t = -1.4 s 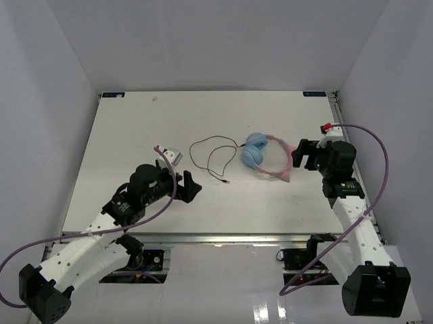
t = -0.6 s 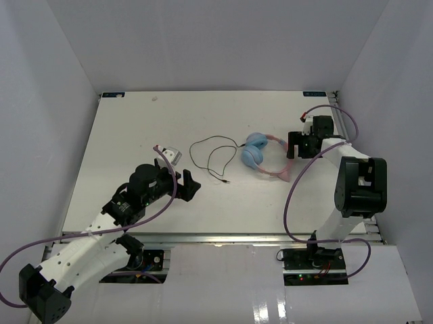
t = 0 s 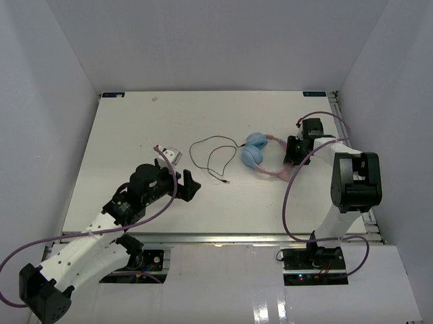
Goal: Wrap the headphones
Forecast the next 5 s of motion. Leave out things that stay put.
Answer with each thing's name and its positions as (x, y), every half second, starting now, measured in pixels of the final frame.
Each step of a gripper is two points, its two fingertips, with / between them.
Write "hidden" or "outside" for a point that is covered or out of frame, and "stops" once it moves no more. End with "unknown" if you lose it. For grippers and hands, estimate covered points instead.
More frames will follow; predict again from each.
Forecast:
pink and blue cat-ear headphones: (265, 155) (263, 150) (261, 145) (260, 139) (260, 133) (262, 132) (264, 149) (258, 180) (256, 174) (258, 153) (253, 149)
thin black headphone cable: (215, 157) (219, 165) (222, 173) (224, 175) (225, 171) (230, 171) (231, 176) (229, 175) (224, 164) (210, 167) (218, 185)
robot's left gripper: (182, 175)/(200, 184) (184, 172)/(202, 182) (204, 166)/(216, 186) (204, 177)/(215, 195) (215, 183)/(223, 198) (227, 182)/(229, 185) (234, 177)/(234, 177) (216, 155)/(216, 155) (222, 157)/(222, 157) (236, 163)/(236, 163) (236, 168)/(236, 168)
robot's right gripper: (284, 162)/(293, 164) (284, 162)/(286, 162) (280, 127)/(282, 126) (281, 115)/(282, 113) (280, 109)/(281, 107) (279, 109)/(281, 107) (279, 114)/(280, 113) (276, 143)/(277, 140) (277, 155)/(278, 154) (282, 137)/(284, 136) (273, 135)/(276, 134)

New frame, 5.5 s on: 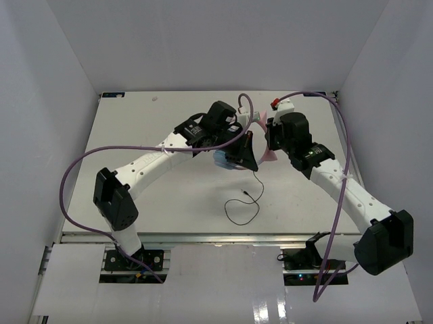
pink and blue cat-ear headphones: (242, 143) (245, 119) (244, 115) (247, 114) (248, 113) (257, 148) (263, 167) (257, 154) (250, 139) (247, 118) (246, 116)
thin black headphone cable: (244, 191) (240, 167) (238, 161) (243, 159) (246, 159) (237, 160) (245, 162) (251, 168) (249, 154) (247, 131) (249, 124)
robot's left gripper: (257, 169)/(257, 169) (239, 177)/(253, 192) (215, 184)/(229, 201) (216, 184)/(230, 201) (227, 197)/(227, 197) (203, 165)/(203, 165) (223, 136)/(223, 136) (251, 161)/(251, 161) (260, 155)/(271, 151) (257, 181)/(272, 188) (246, 185)/(246, 185)
robot's right gripper: (267, 135)/(269, 134) (275, 112)/(277, 112) (270, 116)/(272, 116) (274, 114)/(275, 114) (273, 115)/(274, 115) (281, 130)/(283, 129) (283, 153)/(285, 151) (284, 135)/(286, 134) (276, 132)/(278, 131) (275, 118)/(277, 118) (272, 116)/(274, 117)

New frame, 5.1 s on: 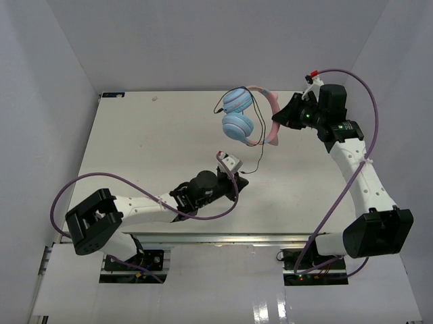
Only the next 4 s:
pink and blue cat-ear headphones: (246, 115) (248, 121) (246, 126) (249, 152) (253, 181) (254, 194) (246, 184) (240, 173) (241, 174)
thin black headphone cable: (250, 124) (252, 130) (249, 131) (248, 154) (248, 181) (248, 197) (239, 186) (235, 174) (234, 174)
robot's left gripper: (248, 181)/(248, 181) (232, 188)/(244, 205) (262, 177)/(265, 181) (246, 192)/(246, 192) (234, 194)/(234, 195) (227, 188)/(227, 189) (224, 179)/(224, 180) (211, 160)/(215, 163) (179, 132)/(197, 139)
robot's right gripper: (273, 117)/(275, 117) (275, 119)/(277, 120) (272, 124)/(274, 124) (269, 129)/(271, 129) (265, 154)/(266, 152) (264, 163)/(265, 161) (258, 163)/(259, 162) (252, 155)/(253, 153) (253, 154)/(267, 141)

